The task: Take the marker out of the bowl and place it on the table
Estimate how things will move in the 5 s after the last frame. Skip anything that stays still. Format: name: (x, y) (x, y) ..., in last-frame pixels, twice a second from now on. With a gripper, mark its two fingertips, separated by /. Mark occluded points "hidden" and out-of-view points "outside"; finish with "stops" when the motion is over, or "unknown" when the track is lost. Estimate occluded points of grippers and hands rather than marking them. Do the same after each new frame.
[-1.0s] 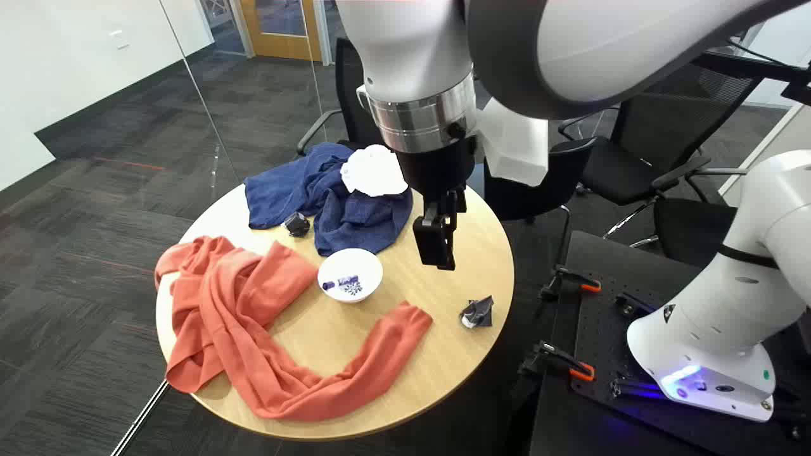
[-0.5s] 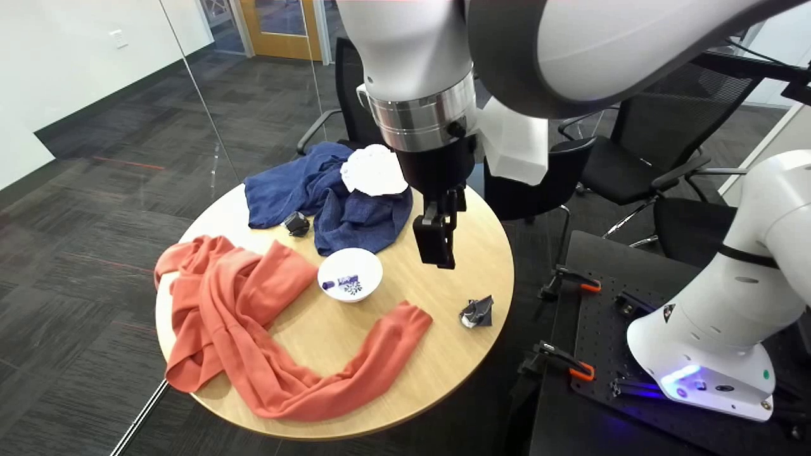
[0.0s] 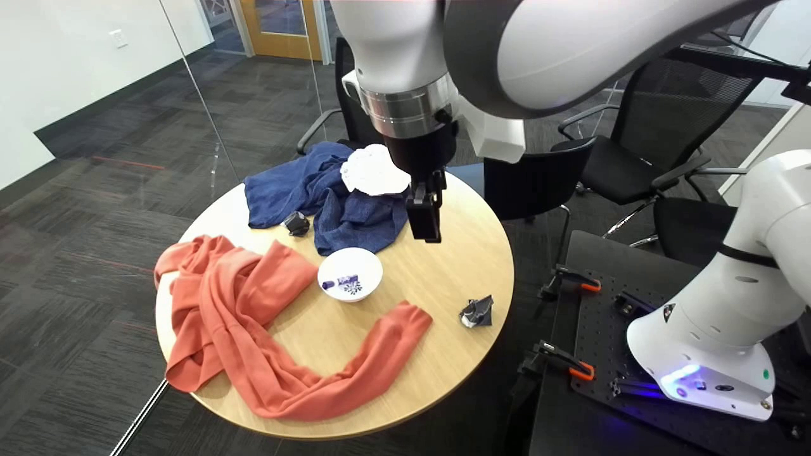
gripper: (437, 192)/(432, 241) (391, 180)/(398, 220) (364, 191)/(377, 227) (358, 194)/(371, 230) (349, 211)/(367, 241) (343, 230)/(367, 254) (343, 233)/(366, 258) (347, 235)/(368, 259) (353, 250)/(367, 266) (347, 256)/(361, 272) (342, 262)/(356, 276)

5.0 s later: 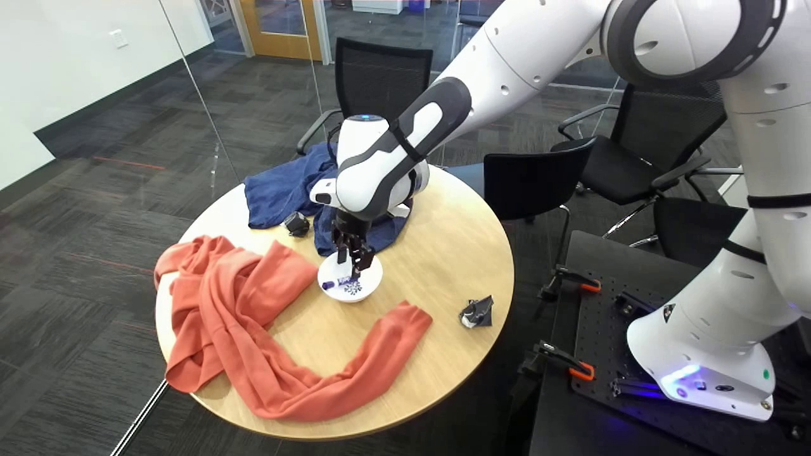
purple and white marker: (340, 281) (340, 281) (340, 281) (329, 272) (321, 260) (339, 240) (374, 237) (404, 243) (426, 251) (427, 260) (428, 269)
gripper: (342, 262)/(356, 276) (337, 268)/(352, 283) (339, 278)/(346, 286) (334, 277)/(338, 281) (319, 261)/(324, 266) (335, 237)/(339, 243) (372, 234)/(374, 240) (409, 239)/(409, 245) (430, 251)/(429, 257) (435, 261)/(432, 265) (429, 245)/(418, 260)

